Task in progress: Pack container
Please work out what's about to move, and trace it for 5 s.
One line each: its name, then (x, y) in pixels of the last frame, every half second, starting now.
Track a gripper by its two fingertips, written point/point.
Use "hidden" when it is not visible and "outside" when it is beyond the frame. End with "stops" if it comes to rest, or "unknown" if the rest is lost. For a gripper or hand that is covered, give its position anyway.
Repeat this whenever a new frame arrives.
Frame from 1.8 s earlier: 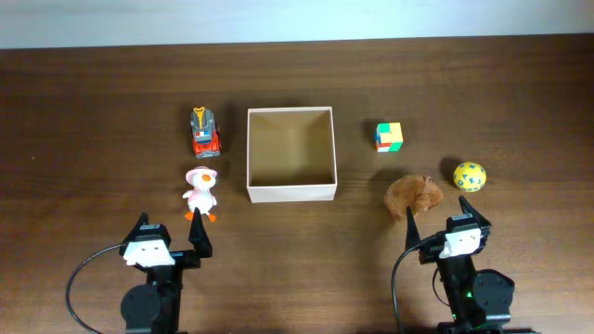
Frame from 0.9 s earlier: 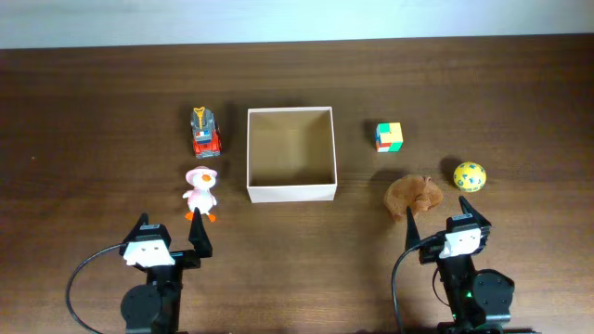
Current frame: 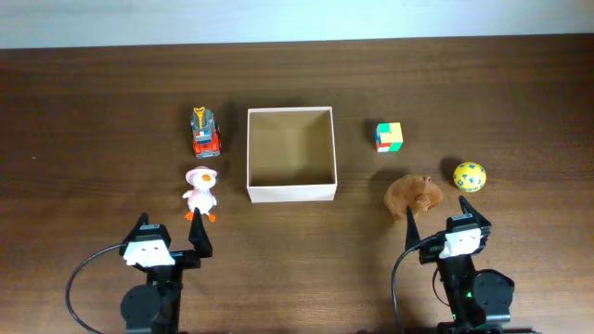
robot's right gripper: (410, 207)/(459, 197) (410, 207)/(459, 197) (410, 207)/(459, 197) (414, 203)/(464, 196) (456, 165)/(517, 168) (457, 90)/(518, 91) (433, 120)/(469, 130) (417, 158)/(441, 178) (398, 164)/(426, 198) (393, 178)/(421, 213) (394, 174)/(421, 208)

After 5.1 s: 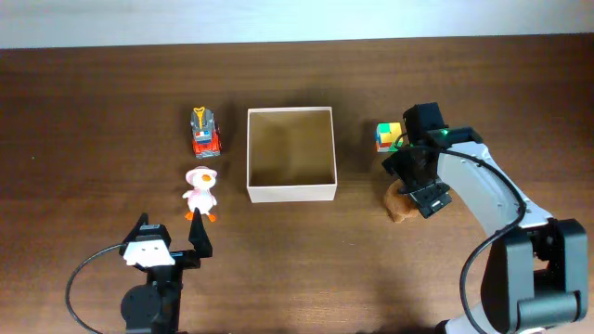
brown plush toy: (413, 197) (411, 197) (401, 144) (391, 91) (360, 102) (328, 131) (316, 144) (316, 150) (315, 158) (314, 162) (314, 163)
robot's right gripper: (395, 174)/(422, 208) (403, 185)/(416, 200) (405, 185)/(414, 194) (388, 84)/(398, 87) (317, 111)/(327, 108) (308, 133)/(317, 130) (311, 142)/(319, 139) (313, 150)/(321, 147) (310, 157)/(318, 153) (305, 162)/(318, 157) (305, 166)/(322, 160)

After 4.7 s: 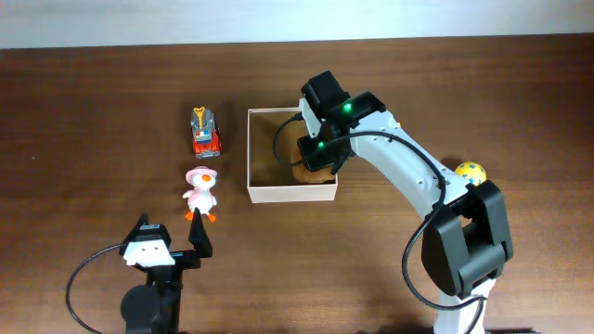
robot's right gripper: (306, 164)/(319, 159) (303, 167)/(324, 160) (300, 168)/(326, 159) (294, 145)/(318, 137) (363, 90)/(397, 90) (374, 105)/(416, 100) (370, 131)/(409, 125) (378, 134)/(413, 131) (377, 141)/(409, 140) stops

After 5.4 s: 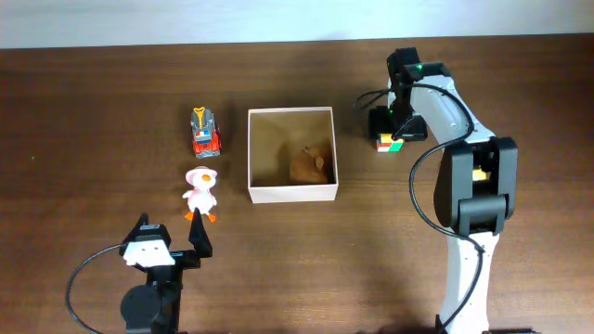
multicolored puzzle cube: (389, 137) (389, 137) (389, 137) (389, 137) (389, 137) (389, 134) (385, 112) (358, 86) (327, 94) (317, 109) (311, 121)
robot's right gripper: (375, 138)/(406, 139) (374, 143)/(406, 144) (375, 142)/(405, 142) (374, 142)/(399, 142) (376, 142)/(397, 142) (376, 143)/(398, 142) (375, 114)/(397, 113) (339, 83)/(363, 80) (309, 100)/(332, 94) (298, 115)/(321, 109) (299, 126)/(321, 122)

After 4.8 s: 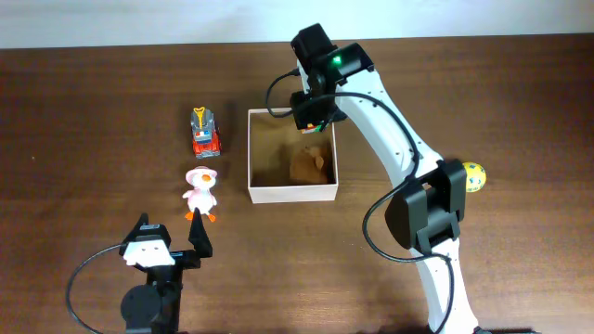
multicolored puzzle cube: (312, 119) (311, 124) (309, 130) (308, 135) (308, 135) (308, 135) (309, 134) (313, 134) (317, 133) stops
robot's right gripper: (299, 122)/(321, 118) (298, 127)/(321, 122) (300, 130)/(322, 125) (299, 130)/(325, 124) (298, 130)/(316, 126) (278, 130)/(288, 127) (279, 138)/(288, 135) (288, 139)/(298, 136) (291, 137)/(302, 134) (293, 134)/(303, 131) (296, 132)/(308, 128)

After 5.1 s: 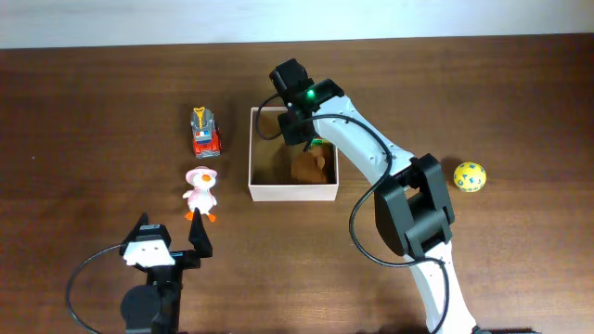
robot's left gripper: (142, 216)/(191, 209) (142, 216)/(191, 209) (142, 216)/(191, 209) (142, 216)/(191, 209) (142, 216)/(191, 209) (142, 216)/(191, 209) (124, 203)/(177, 194) (120, 91)/(175, 80) (148, 58)/(196, 51) (179, 95)/(221, 88) (181, 122)/(220, 115)
robot's right gripper: (295, 133)/(309, 128) (277, 103)/(305, 94) (359, 60)/(407, 55) (418, 62)/(468, 64) (456, 61)/(506, 69) stops

